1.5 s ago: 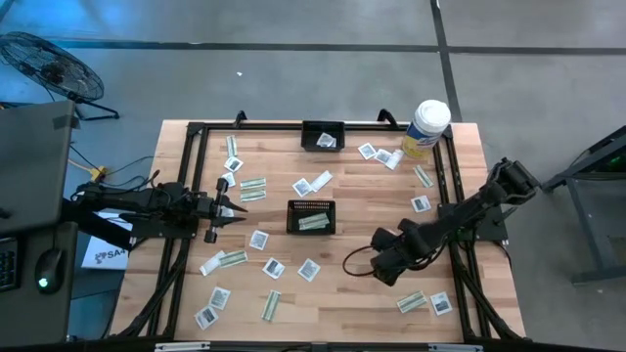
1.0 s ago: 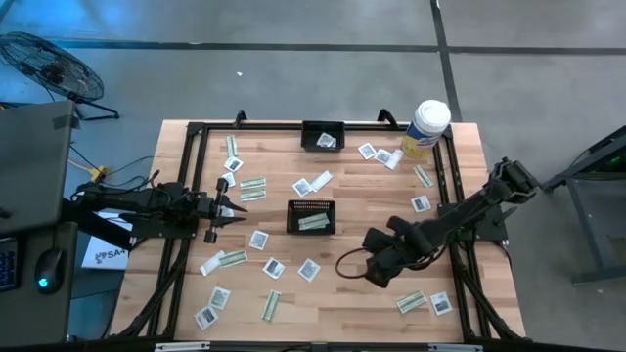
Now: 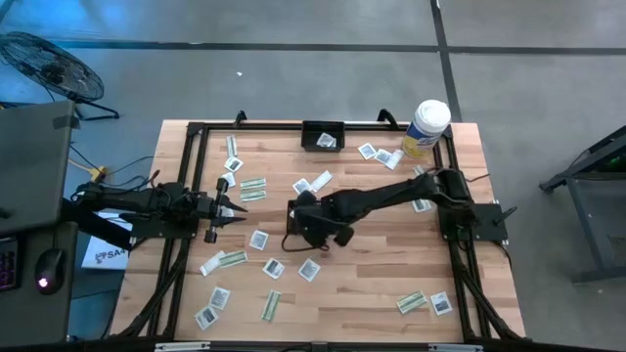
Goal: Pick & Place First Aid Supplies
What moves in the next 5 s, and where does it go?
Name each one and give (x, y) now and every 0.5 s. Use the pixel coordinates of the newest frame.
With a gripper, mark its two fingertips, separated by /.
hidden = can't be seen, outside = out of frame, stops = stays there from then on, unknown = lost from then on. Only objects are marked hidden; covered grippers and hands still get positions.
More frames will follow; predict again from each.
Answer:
robot's right gripper: (317, 222)/(317, 222) (317, 227)/(316, 225) (323, 224)/(320, 217) (390, 211)/(393, 207) (416, 213)/(425, 208) (417, 212)/(424, 209) (414, 213)/(417, 212) (405, 215)/(405, 215) (344, 185)/(344, 185) (319, 132)/(319, 132) (319, 140)/(322, 139)

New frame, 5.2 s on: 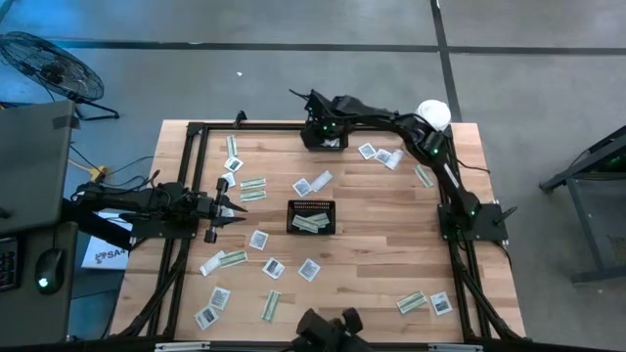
green-printed bandage: (424, 176) (424, 176) (424, 176) (424, 176) (424, 176) hidden (404, 194) hidden hidden hidden (314, 219)
robot's right gripper: (318, 140)/(325, 138) (341, 152)/(347, 146) (382, 174)/(390, 169) (408, 171)/(416, 171) (413, 165)/(420, 168) (411, 168)/(417, 169) (399, 182)/(399, 182) (359, 199)/(359, 199) (310, 214)/(310, 214) (306, 218)/(308, 216) (316, 237)/(321, 231)

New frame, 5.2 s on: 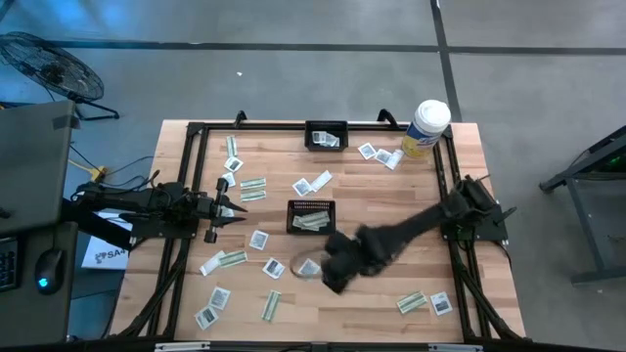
robot's right gripper: (341, 265)/(345, 259) (396, 306)/(402, 303) (399, 311)/(405, 308) (400, 312)/(406, 309) (402, 310)/(403, 310) (385, 309)/(386, 309) (389, 306)/(389, 306) (373, 294)/(373, 294) (337, 273)/(337, 273) (321, 229)/(321, 229) (318, 217)/(319, 217)

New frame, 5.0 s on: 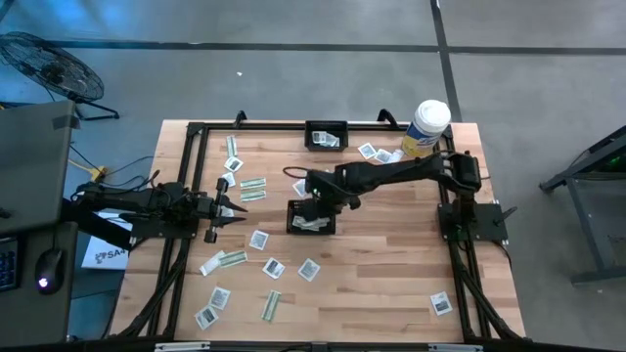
square wipe packet: (309, 270) (309, 270) (309, 270) (309, 270) (319, 278) (320, 279) (319, 282) (321, 280) (312, 261) hidden hidden
robot's right gripper: (318, 217)/(319, 217) (298, 223)/(303, 219) (303, 274)/(306, 266) (305, 269)/(308, 261) (312, 281)/(315, 272) (318, 275)/(322, 267) (321, 280)/(325, 272) (327, 275)/(327, 275) (314, 250)/(314, 250) (324, 136)/(324, 136) (337, 131)/(337, 131)

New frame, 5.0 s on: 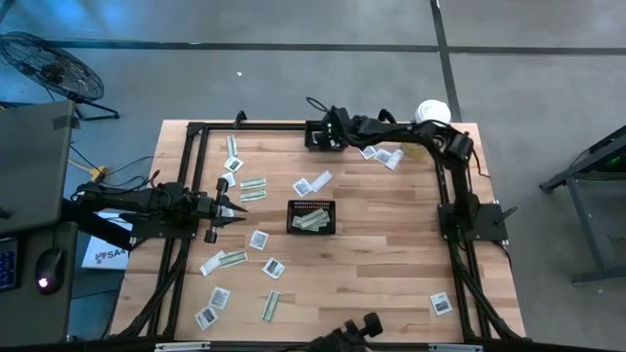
white wrapped bandage: (394, 159) (394, 159) (394, 159) hidden hidden hidden hidden hidden (327, 195) (318, 206) hidden
robot's right gripper: (337, 131)/(337, 131) (332, 132)/(334, 131) (348, 131)/(352, 127) (375, 160)/(379, 158) (384, 166)/(390, 164) (388, 167)/(393, 165) (388, 175)/(388, 175) (373, 182)/(373, 182) (336, 188)/(336, 188) (300, 230)/(300, 230) (304, 222)/(304, 222)

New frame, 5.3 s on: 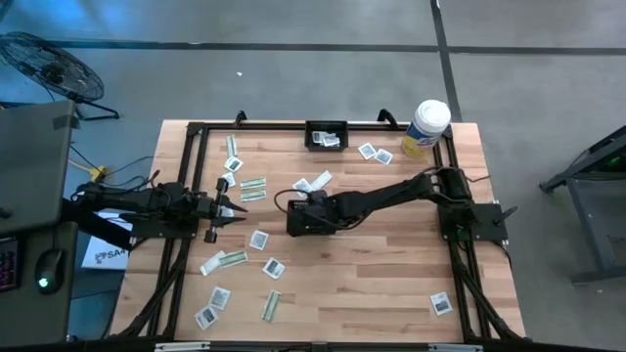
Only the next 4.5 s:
square wipe packet: (441, 303) (441, 303) (441, 303) (439, 302) (428, 297) (418, 292) hidden hidden (397, 279) (398, 279)
robot's right gripper: (306, 224)/(310, 224) (334, 270)/(339, 267) (410, 313)/(414, 312) (439, 317)/(442, 315) (440, 311)/(447, 305) (420, 302)/(426, 296) (390, 285)/(397, 278) (389, 295)/(395, 289) (387, 293)/(394, 287) (392, 301)/(399, 295)

